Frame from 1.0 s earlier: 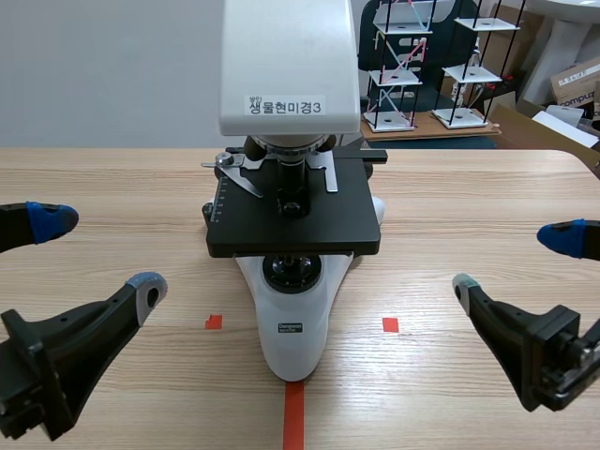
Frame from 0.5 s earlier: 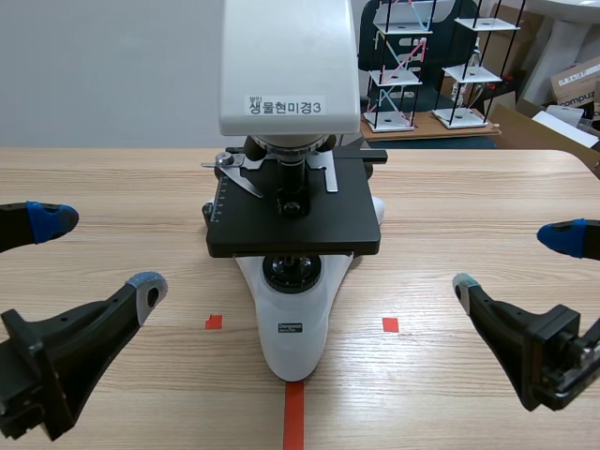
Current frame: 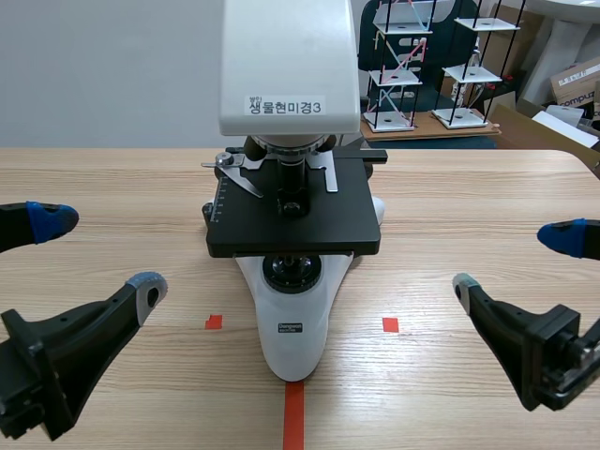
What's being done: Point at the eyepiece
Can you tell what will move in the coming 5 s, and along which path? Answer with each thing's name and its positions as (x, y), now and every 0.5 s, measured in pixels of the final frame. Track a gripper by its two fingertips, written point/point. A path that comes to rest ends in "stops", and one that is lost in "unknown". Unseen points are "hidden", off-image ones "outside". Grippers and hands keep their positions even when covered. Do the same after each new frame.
robot's right gripper: (475, 279)/(555, 232) (484, 273)/(548, 235) (574, 184)/(578, 181) outside outside outside outside outside outside outside outside

